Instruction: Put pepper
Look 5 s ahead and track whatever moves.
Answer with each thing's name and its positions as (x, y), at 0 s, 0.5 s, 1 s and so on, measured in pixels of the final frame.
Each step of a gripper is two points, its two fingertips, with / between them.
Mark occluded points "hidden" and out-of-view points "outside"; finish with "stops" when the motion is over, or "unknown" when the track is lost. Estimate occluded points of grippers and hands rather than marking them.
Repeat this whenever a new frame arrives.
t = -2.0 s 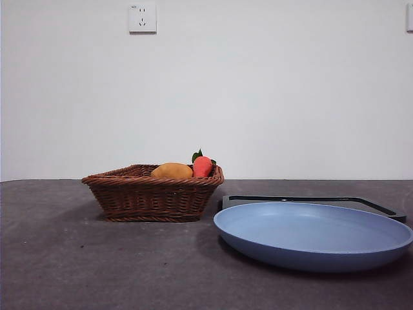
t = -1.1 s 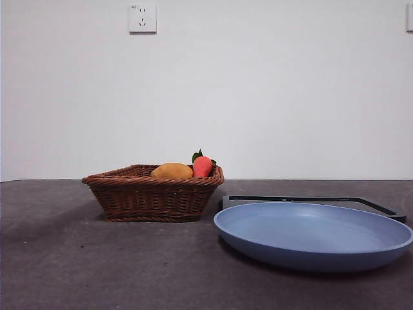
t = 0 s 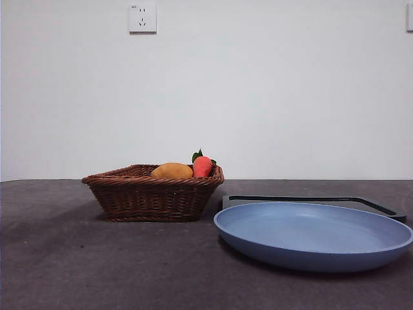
blue plate: (314, 236) (314, 236) (314, 236) (310, 235) (320, 152) (360, 50) (371, 29) (370, 28) (369, 31) (364, 54) (326, 128)
green pepper: hidden hidden hidden hidden hidden hidden hidden hidden hidden (158, 154) (184, 66)
left gripper: outside outside outside outside (71, 71)/(108, 48) (128, 123)/(164, 112) (154, 172)/(188, 169) (151, 193)/(185, 192) (147, 193)/(174, 194) (154, 158)/(175, 162) (177, 67)/(204, 73)
right gripper: outside (372, 125)/(411, 142) (354, 204)/(394, 218) (361, 219)/(377, 226) (381, 140)/(389, 145) outside outside outside outside outside (389, 125)/(395, 130)

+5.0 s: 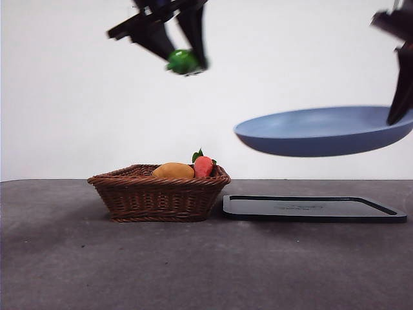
blue plate: (325, 131) (310, 139) (310, 139) (312, 140) (314, 174) (305, 194) (310, 198) stops
green pepper: (185, 62) (286, 106) (290, 125) (292, 130) (300, 169) (294, 190) (298, 193) stops
left gripper: (178, 63)/(205, 69) (276, 107)/(307, 113) (276, 130)/(315, 132) (273, 41)/(306, 24) outside outside outside outside outside outside outside
right gripper: (389, 125)/(395, 130) (372, 134)/(378, 139) (375, 134)/(382, 139) (378, 136)/(385, 142) (372, 169)/(377, 177) (357, 192)/(363, 196) (364, 179)/(379, 185) (385, 111)/(408, 120) outside outside outside

